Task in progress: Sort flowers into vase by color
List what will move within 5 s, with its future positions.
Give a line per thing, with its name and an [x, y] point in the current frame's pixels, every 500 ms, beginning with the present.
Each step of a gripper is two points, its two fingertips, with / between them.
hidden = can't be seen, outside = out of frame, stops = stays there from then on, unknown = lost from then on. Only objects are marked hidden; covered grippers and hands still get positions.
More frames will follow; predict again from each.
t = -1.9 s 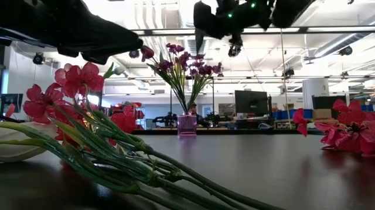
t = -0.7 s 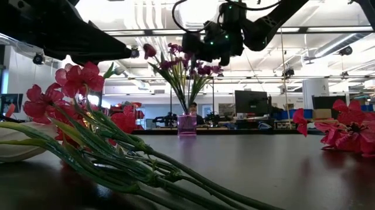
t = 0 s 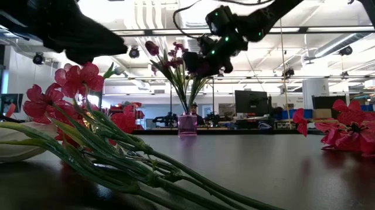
white tulip: [22, 142] [22, 142] [22, 142] [48, 112] [73, 81] [91, 55] [77, 47] [93, 55] [95, 63] [94, 69] [94, 75]
red flower bunch: [105, 140] [105, 140] [105, 140] [109, 136] [113, 133] [111, 129] [83, 128] stops
left gripper: [127, 50]/[123, 42] [63, 65]/[59, 58] outside outside outside [92, 54]/[95, 53] [76, 37]/[79, 37] [92, 53]/[95, 53] [94, 60]/[97, 61] [93, 66]/[96, 66] [92, 69]/[98, 70]
right gripper: [189, 76]/[197, 79] [203, 64]/[213, 64] [207, 54]/[216, 55] [232, 56]/[239, 57] [257, 57]/[262, 59] [276, 57]/[279, 59] [273, 47]/[275, 50] [275, 47]/[278, 50] [278, 47]/[281, 50] [282, 47]/[284, 51] [282, 46]/[284, 50]

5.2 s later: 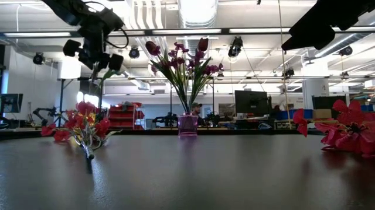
red flower bunch: [83, 128] [83, 128] [83, 128] [83, 128] [92, 132] [100, 122] [96, 92] [88, 58] [87, 32] hidden hidden
left gripper: [91, 70]/[98, 71] [78, 65]/[87, 66] [72, 71]/[86, 65] [56, 126]/[88, 115] [79, 137]/[106, 131] [100, 120]/[112, 119] [97, 88]/[103, 88] [85, 56]/[89, 56] [84, 34]/[88, 35] outside outside
right gripper: [281, 46]/[284, 50] [281, 46]/[283, 50] [281, 46]/[283, 50] [281, 46]/[283, 49] [282, 47]/[284, 51] [283, 49]/[285, 53] [282, 48]/[284, 51] [279, 45]/[282, 48] [275, 39]/[278, 43] outside outside

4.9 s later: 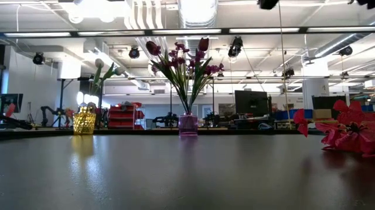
red flower bunch: hidden [105, 1] hidden hidden [170, 2] [213, 3] [230, 5] [233, 3] [233, 3] [233, 3] [227, 3]
left gripper: outside outside outside outside outside outside outside [236, 1]/[231, 0] [233, 0]/[229, 0] [243, 7]/[239, 1] [236, 7]/[233, 2]
right gripper: outside [160, 5]/[163, 1] [158, 0]/[161, 0] [158, 0]/[161, 0] [171, 3]/[174, 1] [199, 16]/[200, 11] [215, 26]/[215, 21] [219, 23]/[219, 17] [219, 23]/[219, 17] [219, 24]/[219, 18] [220, 27]/[223, 12]

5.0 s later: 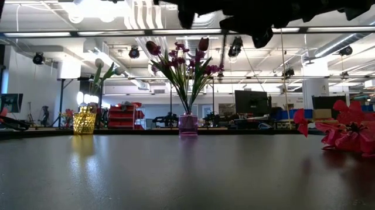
white tulip: [96, 81] [96, 81] [96, 81] [96, 81] [94, 81] [99, 78] [106, 84] [102, 79] [101, 77] stops
red flower bunch: [227, 3] [129, 9] [104, 30] [104, 41] [100, 51] [101, 56] [104, 66] stops
left gripper: [236, 7]/[233, 2] [135, 26]/[134, 22] [100, 56]/[104, 55] [96, 66]/[100, 66] [86, 79]/[91, 80] [86, 80]/[90, 82] [87, 91]/[95, 93] [79, 96]/[87, 96] [82, 87]/[88, 83] [88, 74]/[90, 66] [90, 44]/[84, 33]
right gripper: [220, 27]/[223, 12] [248, 19]/[255, 3] [248, 32]/[252, 17] [248, 33]/[252, 18] [249, 36]/[253, 23] [250, 38]/[253, 22] [250, 38]/[253, 22] [250, 39]/[254, 23] [268, 46]/[274, 28] [291, 54]/[300, 34] outside

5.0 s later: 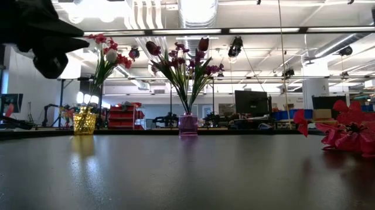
red flower bunch: [350, 130] [330, 105] [267, 41] [229, 15] [199, 20] [199, 20] [200, 20] [164, 15] [135, 22] [105, 29] [82, 38]
left gripper: [90, 44]/[84, 33] [97, 36]/[91, 28] [116, 6]/[110, 5] [153, 20]/[150, 13] [194, 42]/[196, 27] [219, 41]/[217, 25] [217, 42]/[216, 36] [173, 37]/[172, 32] [140, 43]/[140, 39] [107, 50]/[109, 47] [81, 58]/[84, 57]
right gripper: outside outside [274, 34]/[275, 16] [221, 2]/[224, 0] [192, 5]/[193, 0] [190, 5]/[191, 0] [190, 7]/[192, 0] [214, 5]/[218, 0] [225, 13]/[228, 6] [235, 22]/[237, 11] [244, 29]/[245, 16]

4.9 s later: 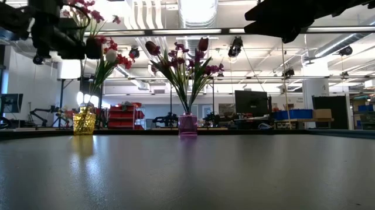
red flower bunch: [82, 35] [84, 50] [86, 59] [86, 60] [72, 62] [69, 62] [67, 62] [66, 60] stops
left gripper: [81, 55]/[84, 54] [81, 70]/[85, 69] [79, 79]/[84, 78] [76, 80]/[83, 81] [74, 85]/[79, 84] [77, 90]/[81, 90] [72, 92]/[80, 91] [85, 90]/[96, 89] [118, 64]/[123, 58] [142, 12]/[139, 7] [118, 34]/[116, 29]
right gripper: [244, 29]/[245, 16] [244, 30]/[246, 16] [244, 30]/[246, 16] [252, 25]/[257, 8] [254, 28]/[260, 11] [255, 32]/[261, 15] [255, 32]/[261, 15] [255, 35]/[261, 19] [253, 40]/[258, 27] [237, 19]/[242, 6] [248, 25]/[253, 17]

